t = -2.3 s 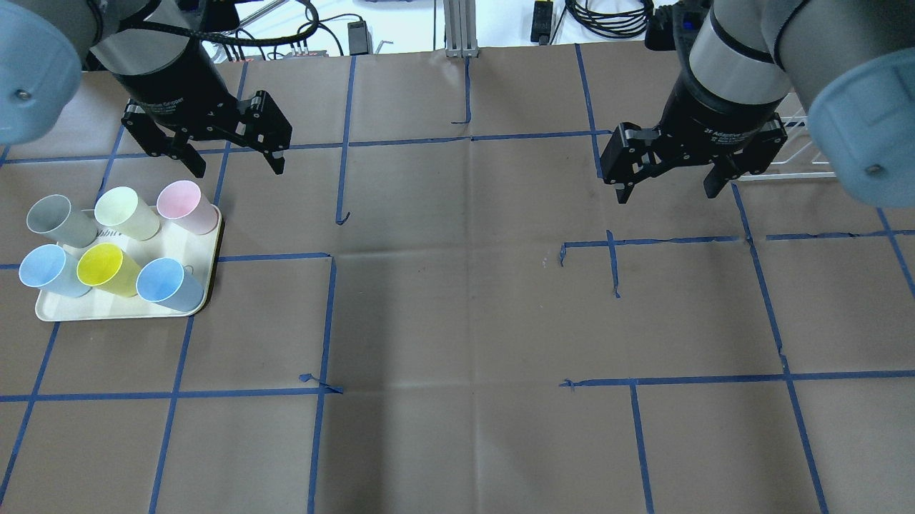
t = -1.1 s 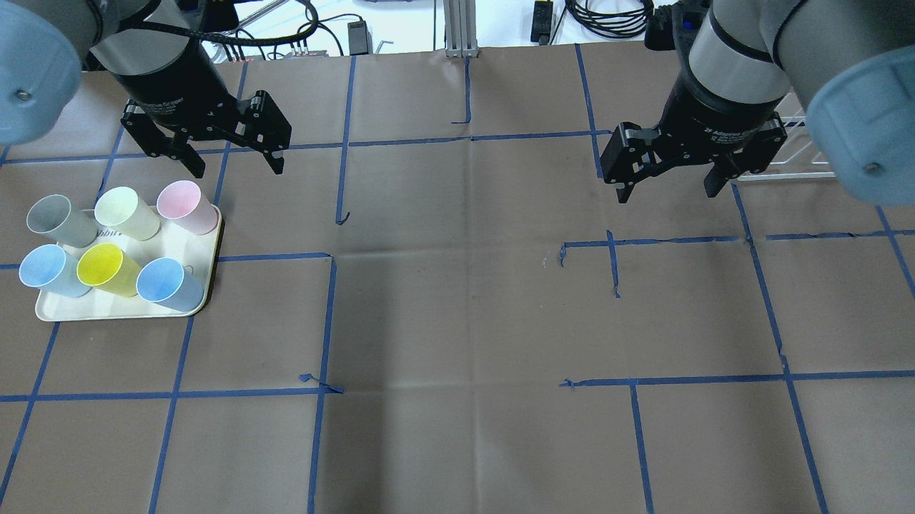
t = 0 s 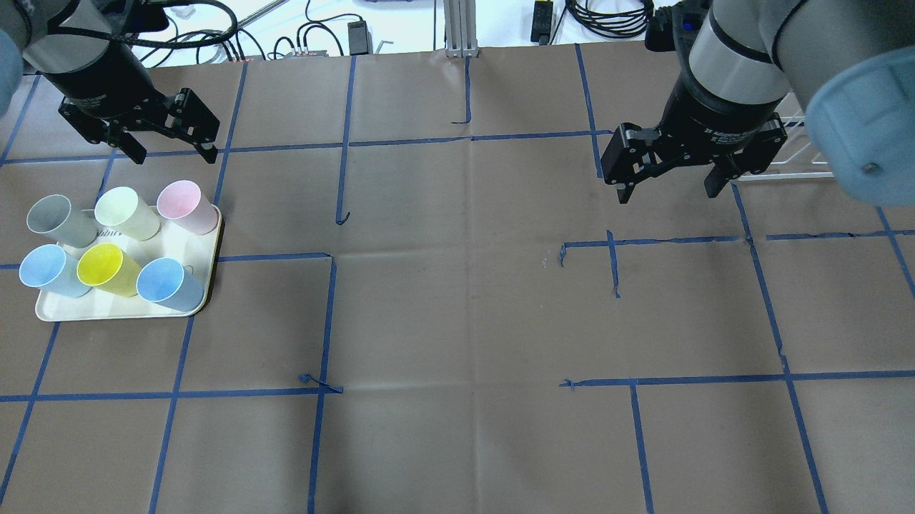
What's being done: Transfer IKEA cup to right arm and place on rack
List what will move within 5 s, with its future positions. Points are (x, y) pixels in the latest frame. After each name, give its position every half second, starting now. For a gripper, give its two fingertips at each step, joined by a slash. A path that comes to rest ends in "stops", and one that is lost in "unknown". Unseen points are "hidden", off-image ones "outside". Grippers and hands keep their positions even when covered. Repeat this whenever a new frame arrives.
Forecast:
pink cup: (187, 207) (187, 207) (187, 207) (187, 207) (187, 207) (187, 207) (187, 208) (184, 206) (166, 192) (149, 179) (154, 153)
robot's left gripper: (148, 154)/(211, 154) (130, 153)/(188, 152) (126, 165)/(181, 163) (149, 179)/(200, 177) (165, 190)/(214, 187) (178, 205)/(225, 203) (177, 205)/(222, 203) (185, 206)/(218, 205) (200, 203)/(201, 203) (174, 180)/(175, 180) (161, 138)/(163, 138)

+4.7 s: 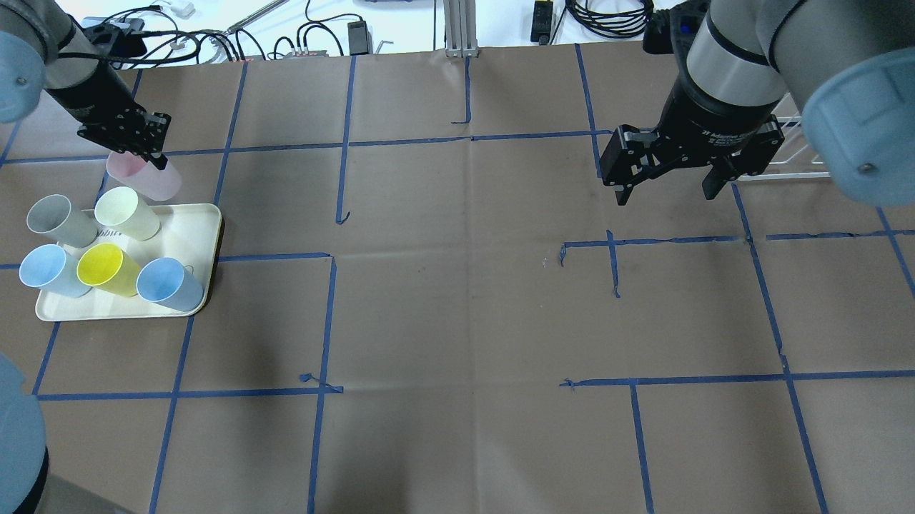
pink cup: (143, 174) (161, 141) (219, 118) (251, 108) (302, 81) (350, 80) (380, 84) (390, 100) (400, 103) (421, 107) (428, 106)
robot's left gripper: (161, 167)/(163, 167) (181, 127)/(183, 127) (231, 111)/(232, 111) (271, 102)/(272, 102) (314, 83)/(315, 84) (356, 94)/(357, 94) (377, 101)/(377, 102) (386, 121)/(387, 122) (408, 123)/(409, 124) (423, 124)/(423, 125) (429, 124)/(430, 125)
robot's right gripper: (622, 199)/(701, 195) (622, 198)/(701, 194) (621, 198)/(701, 194) (621, 198)/(701, 194) (615, 188)/(693, 186) (556, 150)/(621, 162) (519, 113)/(566, 153) (508, 85)/(539, 143) (506, 65)/(523, 129) (522, 72)/(528, 135) (527, 97)/(532, 154)

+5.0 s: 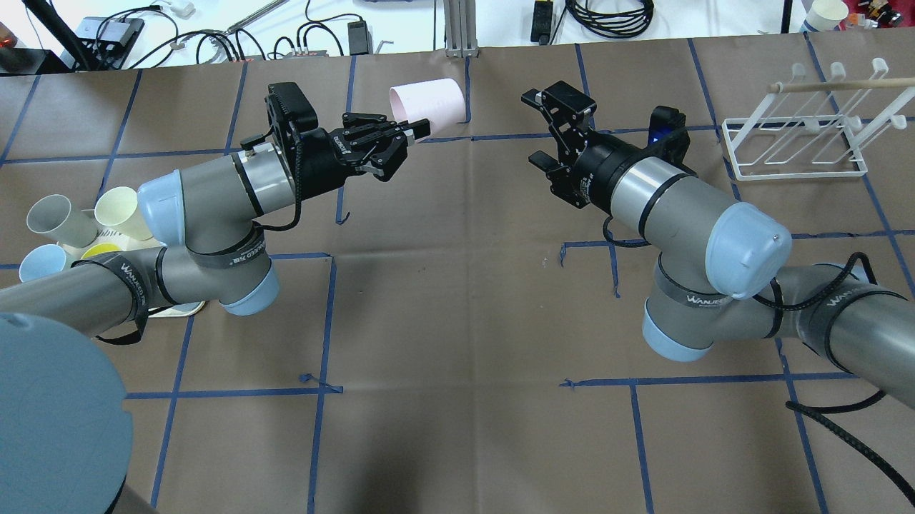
pink cup: (427, 106) (435, 106) (442, 107) (442, 107) (445, 109) (445, 110) (445, 108) (446, 104) (445, 103) (476, 86) (556, 64)
robot's left gripper: (428, 124)/(429, 125) (436, 124)/(437, 125) (443, 126)/(444, 126) (444, 125)/(445, 126) (446, 125)/(446, 126) (446, 125)/(447, 125) (446, 124)/(447, 125) (441, 112)/(445, 115) (408, 87)/(437, 108) (360, 79)/(392, 97) (308, 80)/(339, 92)
robot's right gripper: (527, 96)/(532, 153) (500, 110)/(509, 164) (473, 93)/(480, 151) (461, 77)/(468, 135) (457, 75)/(464, 133) (448, 77)/(455, 135) (445, 80)/(451, 125) (446, 73)/(451, 116) (445, 71)/(450, 114) (465, 58)/(474, 99) (544, 29)/(563, 61)

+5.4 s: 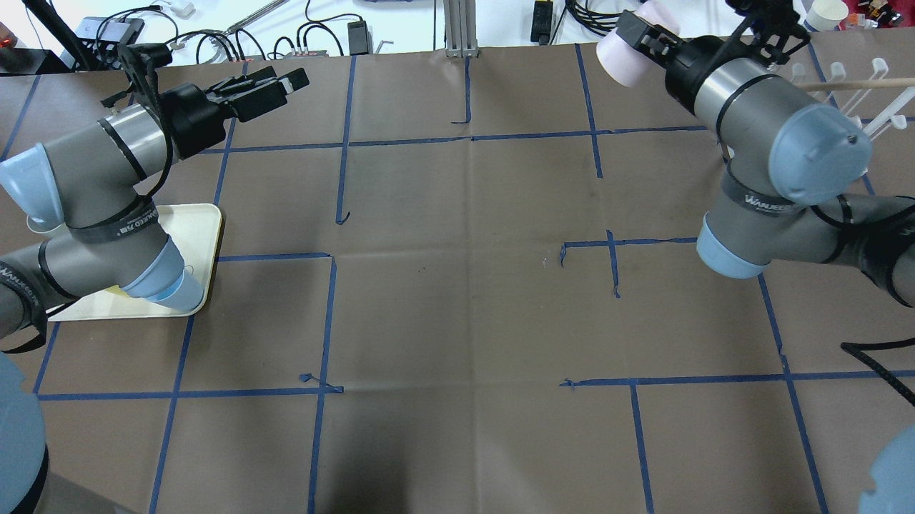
pink cup: (635, 46) (735, 51) (811, 43) (839, 36) (831, 36) (824, 37) (816, 41) (805, 53) (793, 71) (785, 84) (785, 84)
robot's left gripper: (277, 72)/(306, 74) (251, 67)/(285, 53) (268, 90)/(315, 73) (239, 128)/(295, 111) (200, 147)/(268, 130) (201, 156)/(273, 144) (205, 169)/(275, 160) (206, 167)/(276, 157) (206, 166)/(276, 157) (204, 167)/(274, 157) (158, 189)/(226, 184)
robot's right gripper: (620, 18)/(652, 38) (712, 34)/(754, 41) (801, 34)/(850, 31) (819, 11)/(866, 2) (823, 2)/outside (813, 13)/(857, 5) (795, 32)/(836, 27) (787, 44)/(826, 40) (781, 46)/(825, 42) (777, 46)/(830, 42) (783, 38)/(835, 37)

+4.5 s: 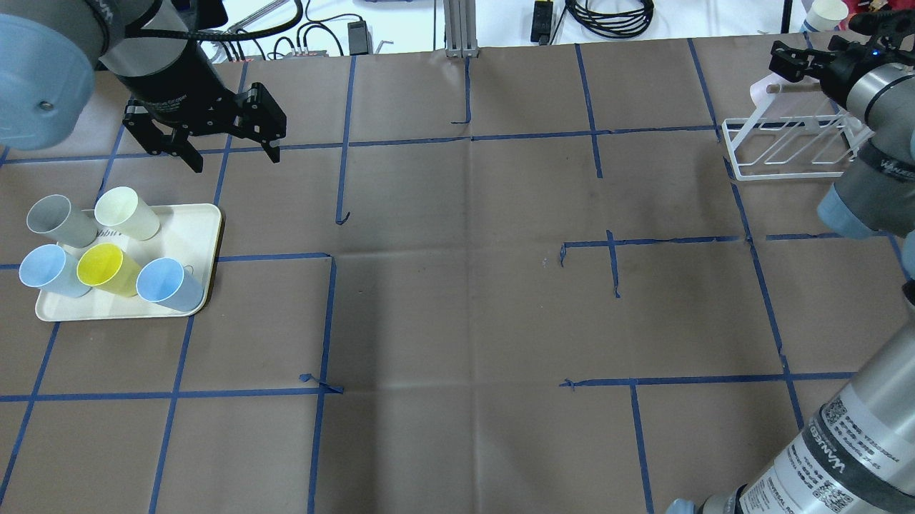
light blue cup: (170, 284) (170, 284) (170, 284) (170, 284) (170, 284) (170, 284) (170, 284) (170, 284) (170, 284) (155, 270) (113, 227)
robot's left gripper: (204, 167)/(274, 158) (153, 192)/(220, 187) (82, 217)/(147, 214) (81, 229)/(141, 227) (125, 257)/(180, 256) (147, 272)/(198, 270) (156, 277)/(206, 274) (162, 280)/(208, 277) (180, 283)/(197, 282) (176, 272)/(178, 271) (131, 224)/(133, 224)
robot's right gripper: (777, 46)/(830, 42) (784, 36)/(836, 35) outside outside outside outside outside outside outside outside/(525, 10) outside/(529, 38)

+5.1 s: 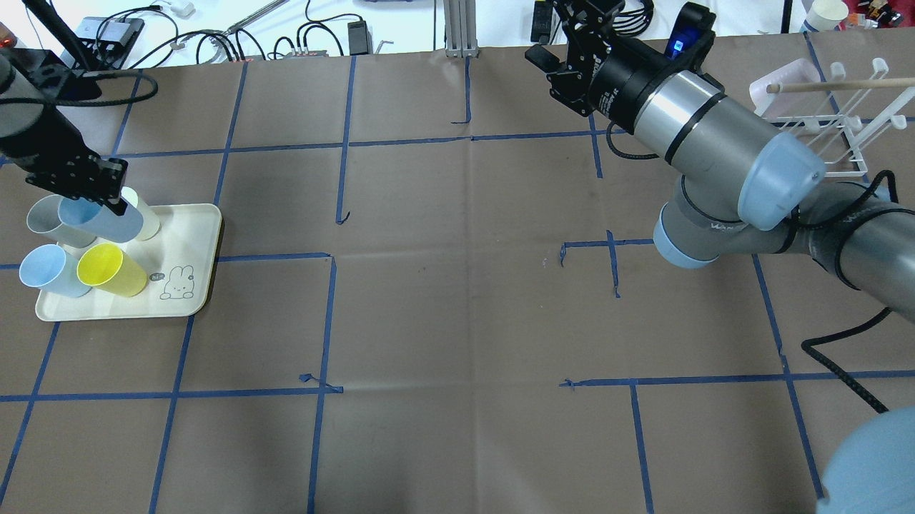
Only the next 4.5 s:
light blue cup: (101, 216) (112, 153) (181, 107) (244, 80) (300, 63) (353, 57) (396, 70) (412, 87) (424, 95) (433, 98)
robot's left gripper: (119, 210)/(121, 210) (120, 148)/(122, 148) (193, 103)/(194, 103) (255, 81)/(256, 82) (309, 66)/(311, 66) (358, 74)/(359, 75) (403, 92)/(403, 93) (414, 108)/(415, 110) (426, 112)/(427, 113) (439, 116)/(440, 117)
robot's right gripper: outside/(530, 46) outside/(541, 60) outside/(549, 60) (554, 5)/(549, 67) (549, 10)/(545, 72) (546, 24)/(543, 84) (545, 43)/(546, 100) (518, 58)/(524, 111) (484, 74)/(494, 126) (461, 81)/(474, 131)

